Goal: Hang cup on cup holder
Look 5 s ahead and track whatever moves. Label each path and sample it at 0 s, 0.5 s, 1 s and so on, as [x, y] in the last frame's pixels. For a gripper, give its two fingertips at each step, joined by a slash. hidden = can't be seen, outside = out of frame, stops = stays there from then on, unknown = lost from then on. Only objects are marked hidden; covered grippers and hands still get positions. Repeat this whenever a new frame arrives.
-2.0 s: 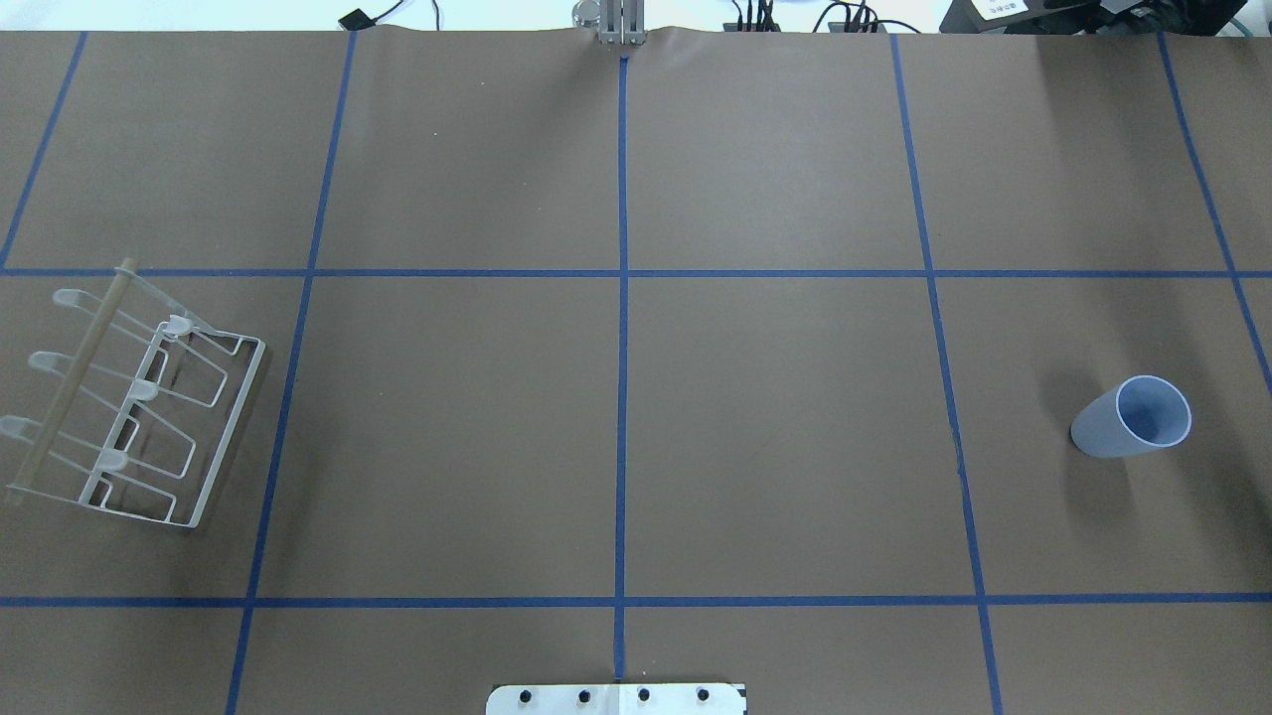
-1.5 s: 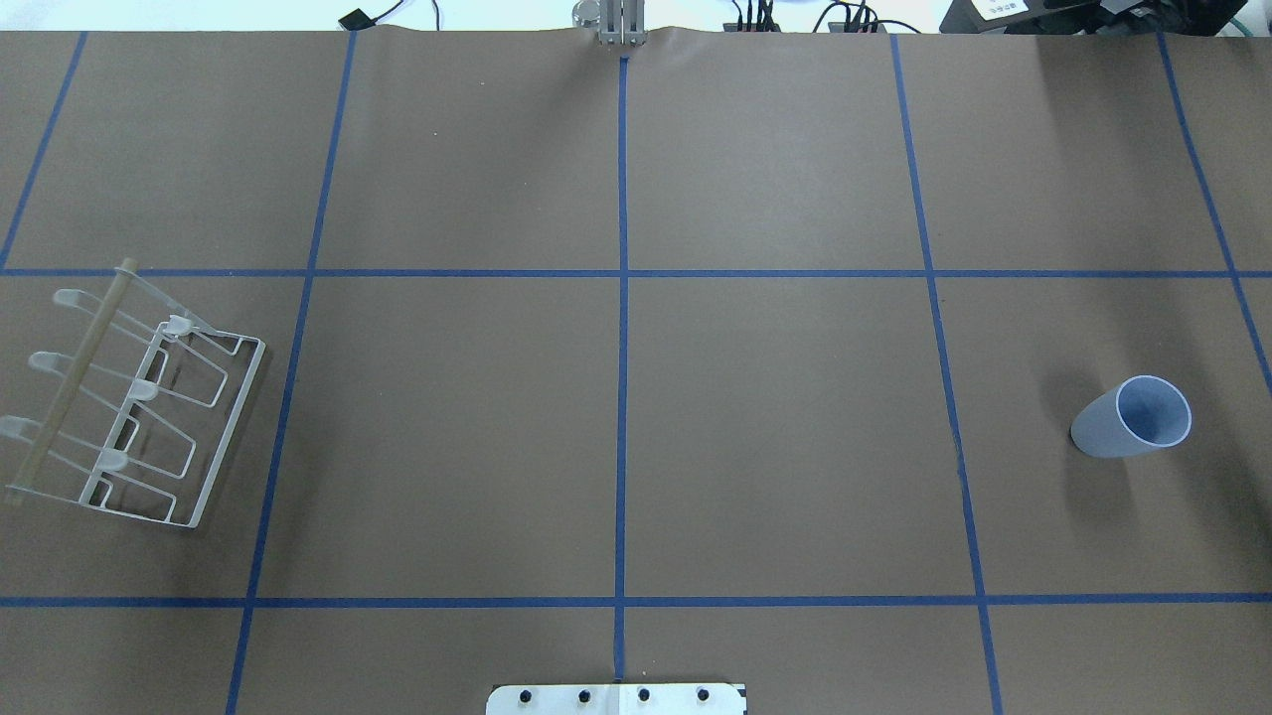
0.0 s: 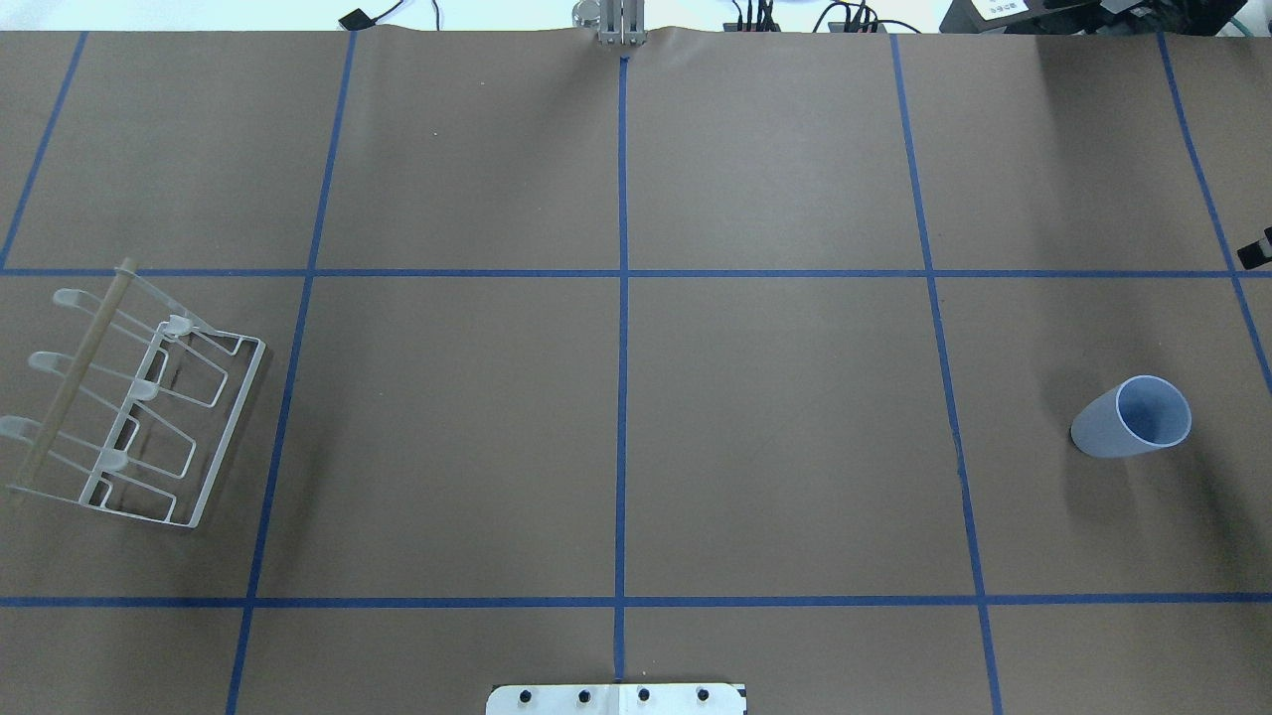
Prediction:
light blue cup: [1131, 417] [1131, 417] [1131, 417] [1131, 417] [1122, 409] [1109, 399] [1072, 337] [1006, 254] [949, 223] [858, 250] [783, 278]
robot's left gripper: outside outside outside outside outside outside outside outside outside [123, 154]/[157, 120] [327, 161]/[341, 92]
robot's right gripper: [1243, 264]/outside [1187, 337]/[1236, 312] [1159, 366]/[1205, 339] [1142, 390]/[1186, 362] [1138, 395]/[1168, 376] [1138, 382]/[1140, 381] [1111, 327]/[1113, 326] [1044, 244]/[1046, 243] [990, 221]/[992, 222] [903, 259]/[904, 260] [826, 302]/[826, 303]

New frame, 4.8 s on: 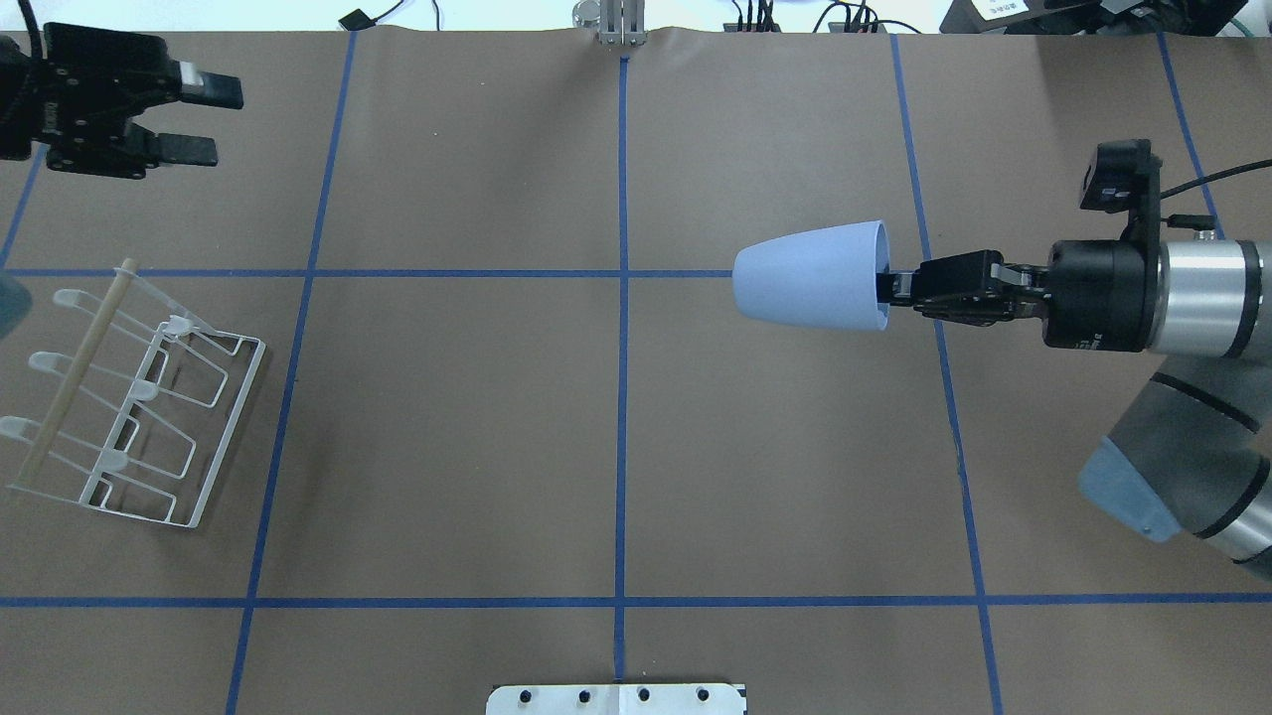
light blue cup: [815, 276] [750, 281] [701, 284] [696, 283] [685, 283] [662, 289] [653, 292] [651, 292] [654, 290] [651, 288] [637, 282]
robot's left gripper: [215, 149]/[239, 97] [427, 197]/[434, 118] [505, 218]/[504, 120] [537, 266]/[540, 173] [570, 292]/[574, 198] [584, 301]/[589, 206] [592, 315]/[599, 223] [595, 323]/[602, 231] [604, 310]/[608, 233] [603, 308]/[606, 234] [587, 300]/[593, 228]
robot's right gripper: [860, 287]/[861, 288] [791, 301]/[791, 303] [747, 301]/[746, 303] [742, 300]/[742, 302] [728, 300]/[728, 302] [705, 309]/[704, 310] [698, 311]/[698, 312] [696, 312]/[696, 313] [690, 317]/[689, 320] [705, 306]/[693, 336] [767, 262]/[754, 299]

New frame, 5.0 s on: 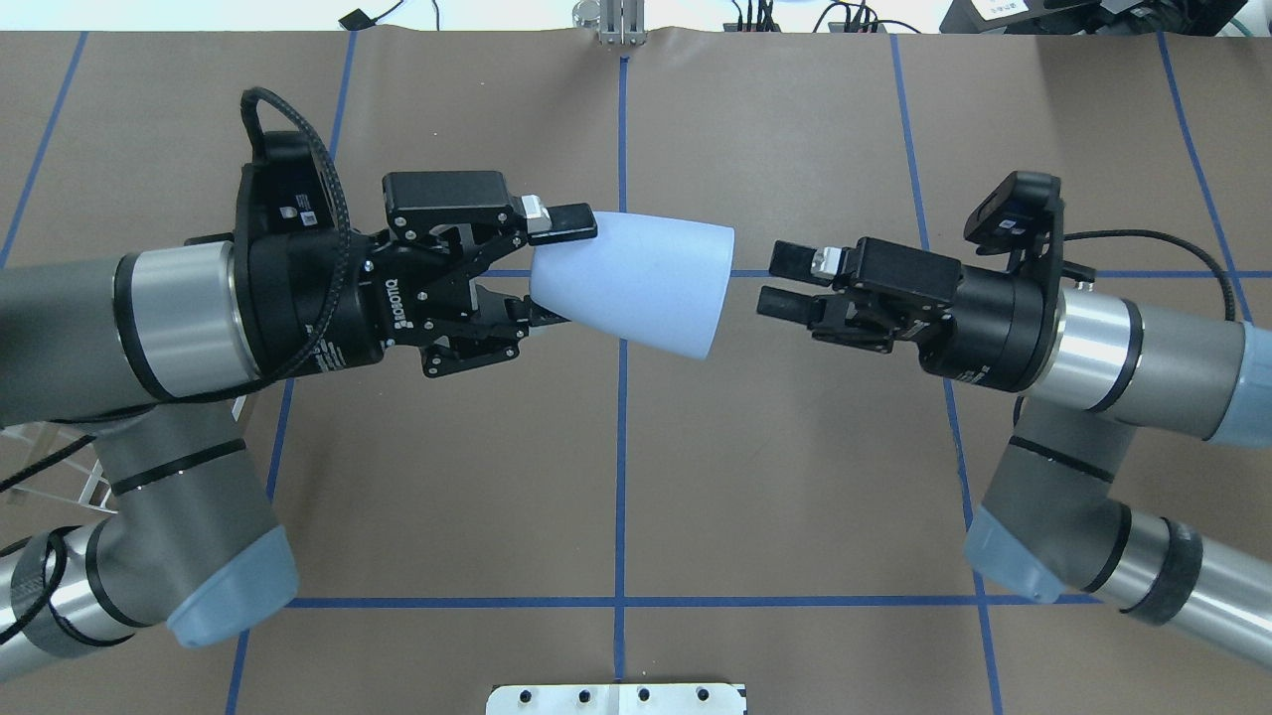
light blue cup: [636, 282] [575, 208] [502, 137] [385, 120] [269, 159] [186, 214] [174, 242] [163, 271] [161, 282] [163, 287] [166, 299]
robot's left gripper: [585, 296]/[591, 224] [527, 221]/[547, 155] [449, 131]/[481, 79] [326, 90]/[383, 67] [187, 112]/[262, 113] [116, 172]/[197, 180] [99, 213]/[179, 220] [103, 235]/[180, 241] [107, 240]/[183, 245] [112, 245]/[187, 250] [116, 262]/[189, 265]
robot's right gripper: [772, 258]/[760, 295] [880, 193]/[894, 213] [1002, 114]/[1051, 115] [1101, 103]/[1169, 95] [1189, 178]/[1263, 166] [1245, 228]/outside [1266, 251]/outside [1268, 253]/outside [1266, 258]/outside stops

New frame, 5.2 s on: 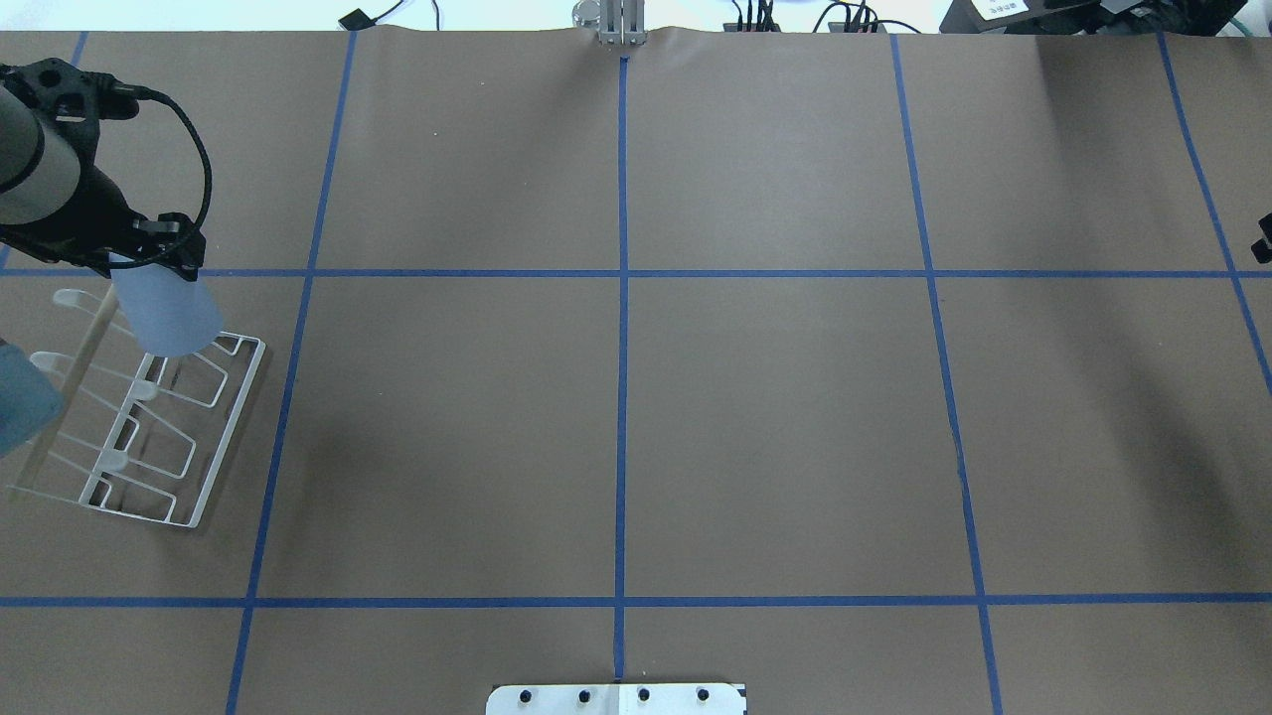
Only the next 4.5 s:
light blue cup: [167, 304] [173, 314] [203, 352] stops
robot's left gripper: [117, 265]/[190, 268] [118, 270]/[190, 273] [103, 268]/[199, 272] [85, 249]/[182, 256] outside/[5, 196] outside outside outside outside outside
robot's right gripper: [1260, 257]/outside [1261, 258]/outside [1263, 255]/outside outside outside outside outside outside stops

